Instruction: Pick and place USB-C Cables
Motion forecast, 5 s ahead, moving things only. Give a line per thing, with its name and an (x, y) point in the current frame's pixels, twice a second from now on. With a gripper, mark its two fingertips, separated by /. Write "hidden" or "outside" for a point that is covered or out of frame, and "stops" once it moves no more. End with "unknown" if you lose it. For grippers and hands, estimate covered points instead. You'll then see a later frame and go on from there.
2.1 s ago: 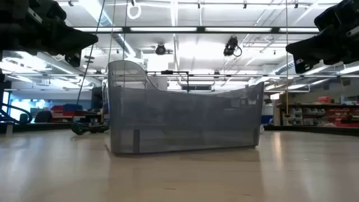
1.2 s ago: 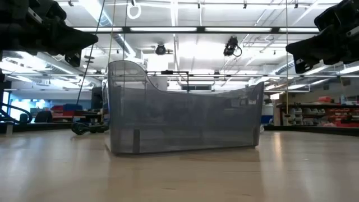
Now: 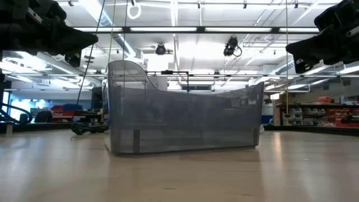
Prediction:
robot's left gripper: (98, 39)/(98, 39) (98, 39)/(98, 39) (98, 39)/(97, 39) (98, 38)/(98, 38) (98, 38)/(98, 38) (98, 26)/(98, 26) (103, 22)/(103, 17) (96, 58)/(103, 52) (83, 104)/(93, 104) (92, 120)/(102, 121) (85, 125)/(94, 128)
robot's right gripper: (287, 48)/(286, 49) (287, 49)/(286, 49) (287, 48)/(286, 49) (287, 48)/(286, 49) (286, 46)/(286, 47) (285, 20)/(285, 21) (279, 25)/(278, 26) (275, 34)/(274, 39) (274, 37)/(273, 43) (274, 41)/(273, 47) (274, 41)/(273, 47)

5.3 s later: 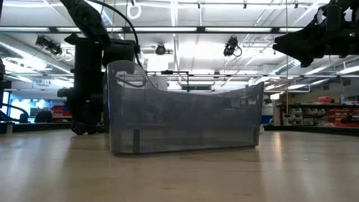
small black coiled cable: (94, 128) (100, 124) (120, 104) (164, 53) (165, 27) (162, 62) (166, 76) (167, 94) (166, 114) (166, 135) (166, 135)
robot's left gripper: (83, 132)/(92, 136) (88, 134)/(90, 135) (115, 114)/(116, 114) (172, 48)/(173, 47) (161, 29)/(160, 27) (153, 76)/(153, 75) (163, 83)/(164, 82) (162, 99)/(165, 97) (116, 77)/(116, 73) (46, 39)/(50, 34) outside
robot's right gripper: (274, 42)/(273, 47) (274, 42)/(273, 47) (274, 37)/(273, 44) (276, 21)/(274, 28) (270, 39)/(268, 48) (270, 37)/(268, 45) (268, 32)/(267, 39) (269, 26)/(267, 32) (269, 23)/(268, 29) (277, 2)/(277, 7) (277, 1)/(277, 7)

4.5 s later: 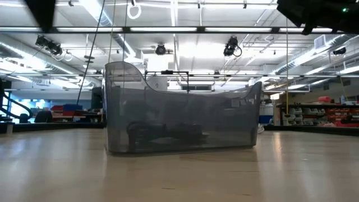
black cable with red strap: hidden hidden hidden hidden hidden (2, 130) (29, 91) (84, 67) (143, 70) (170, 90) (170, 107)
robot's left gripper: (46, 39)/(50, 34) outside outside outside outside outside outside/(3, 112) (160, 32)/(163, 30) (178, 72)/(182, 70) (179, 94)/(184, 92) (178, 95)/(188, 92)
robot's right gripper: (277, 2)/(277, 7) (277, 1)/(277, 7) (275, 5)/(275, 12) (274, 8)/(273, 15) (273, 8)/(273, 15) (273, 10)/(272, 16) (273, 10)/(272, 16) (272, 13)/(271, 19) stops

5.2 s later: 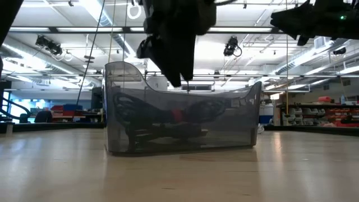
white cable with red strap: hidden hidden hidden hidden hidden (355, 137) (349, 139) (346, 139) (335, 123) (293, 56) (250, 7)
robot's left gripper: (179, 86)/(189, 80) (205, 13)/(212, 10) outside (223, 0)/outside outside outside outside outside outside outside outside
robot's right gripper: (270, 17)/(270, 23) (267, 33)/(263, 39) (288, 36)/(277, 47) outside/(355, 81) outside outside outside outside outside (305, 63)/(303, 63) (251, 7)/(250, 8)

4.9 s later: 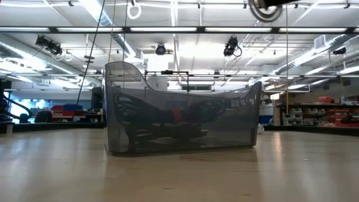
white cable with red strap: (260, 2) (211, 27) (213, 31) (229, 35) (237, 40) (236, 38) (209, 40) (181, 44) (176, 62) (171, 119) (169, 133)
robot's right gripper: (262, 6)/(260, 6) (229, 50)/(228, 51) (229, 51)/(228, 51) (249, 55)/(248, 56) (256, 61)/(255, 61) (255, 60)/(254, 60) (223, 40)/(222, 41) (199, 61)/(198, 62) (198, 83)/(197, 84) (195, 83)/(192, 86) (194, 81)/(190, 84)

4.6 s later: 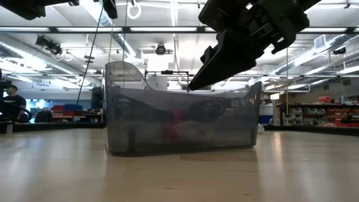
robot's right gripper: (197, 83)/(193, 86) (186, 66)/(184, 70) (208, 49)/(211, 49) (232, 87)/(236, 89) (249, 114)/(254, 115) (257, 121)/(263, 121) (254, 120)/(260, 121) (257, 125)/(263, 125) (256, 130)/(262, 131) (256, 132)/(259, 132) (249, 131)/(249, 131)

